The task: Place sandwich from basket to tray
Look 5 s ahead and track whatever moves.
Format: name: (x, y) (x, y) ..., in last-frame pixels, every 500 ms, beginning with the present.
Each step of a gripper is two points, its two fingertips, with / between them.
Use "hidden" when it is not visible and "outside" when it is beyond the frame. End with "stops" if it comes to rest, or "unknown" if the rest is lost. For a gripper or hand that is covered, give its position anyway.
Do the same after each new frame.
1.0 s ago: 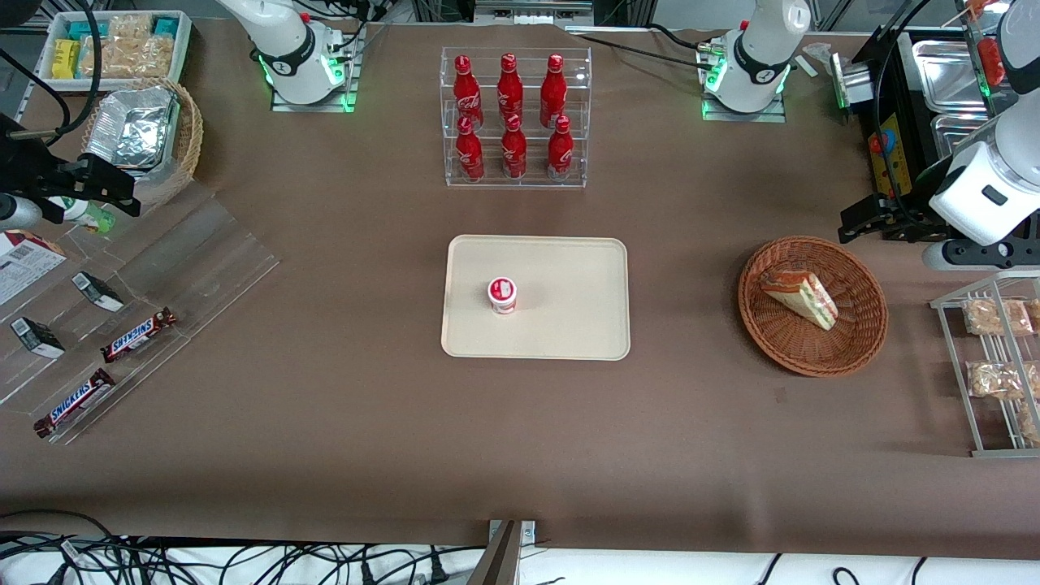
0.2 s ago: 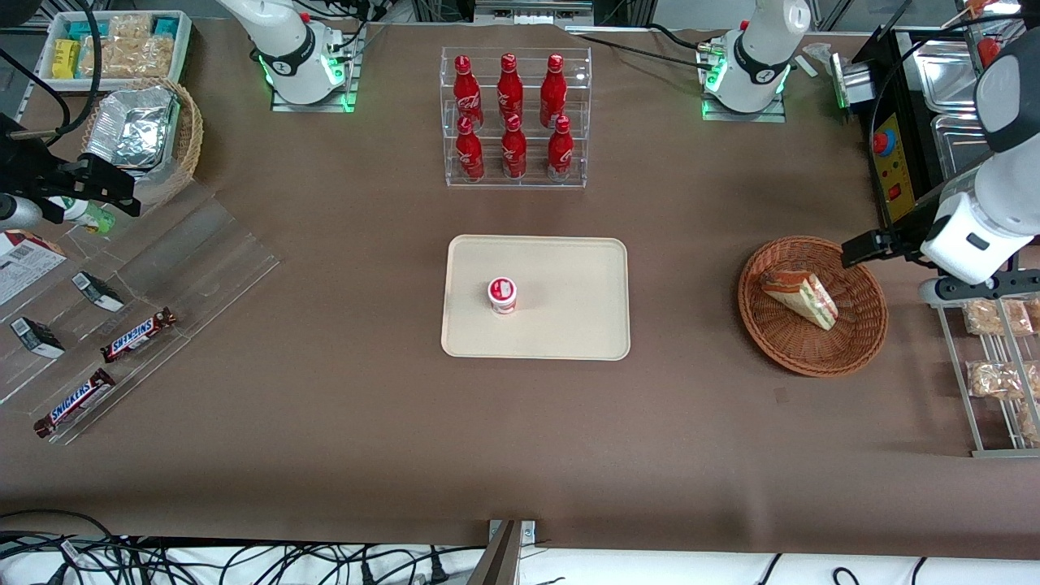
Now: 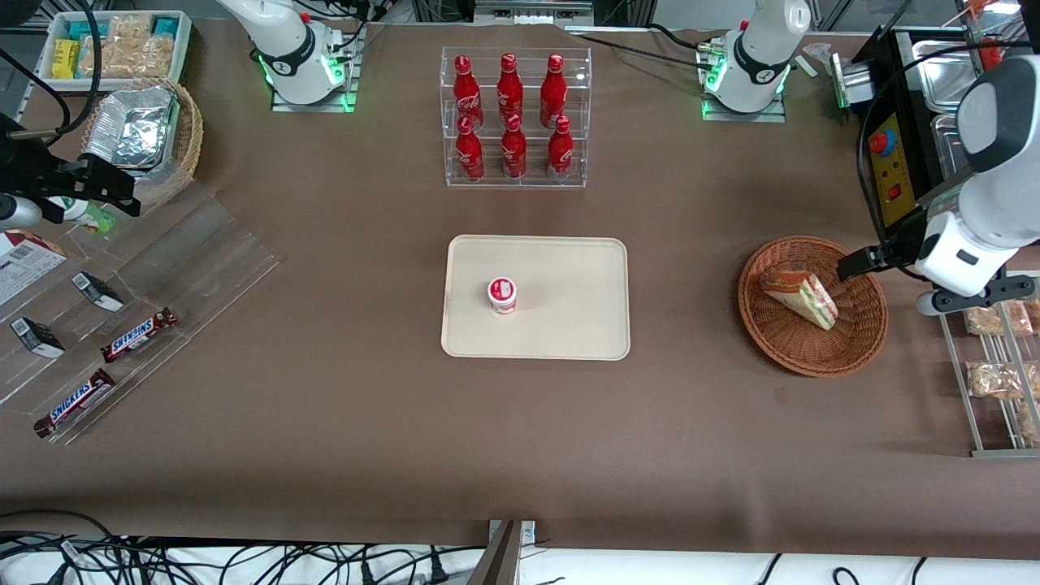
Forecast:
wrapped triangular sandwich: (803, 297) (803, 297) (803, 297) (803, 297) (803, 297) (807, 295) (813, 292) (818, 290) (772, 279) (697, 278) (648, 279)
gripper: (842, 275)/(895, 263) (822, 295)/(862, 269) (803, 299)/(833, 269) (800, 301)/(826, 271) (789, 306)/(812, 276) (798, 301)/(809, 286) (810, 293)/(817, 284) (818, 284)/(824, 277) (775, 269)/(783, 264) (686, 265)/(696, 264) (636, 250)/(646, 250)

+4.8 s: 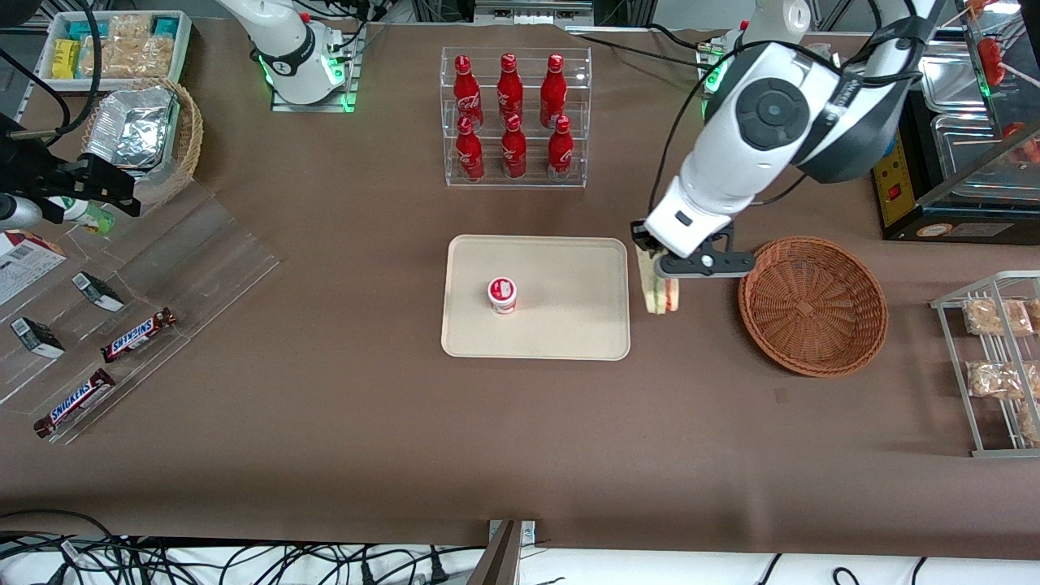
wrapped triangular sandwich: (658, 278) (628, 282) (598, 290) (585, 295) stops
gripper: (652, 254)/(662, 253) (617, 255)/(627, 256) (593, 270)/(600, 270) (581, 281)/(588, 281) (581, 284)/(594, 285) (572, 285)/(606, 288) (593, 305)/(640, 303) (657, 315)/(709, 304) (697, 306)/(751, 292) (734, 292)/(791, 281) (825, 237)/(889, 233)

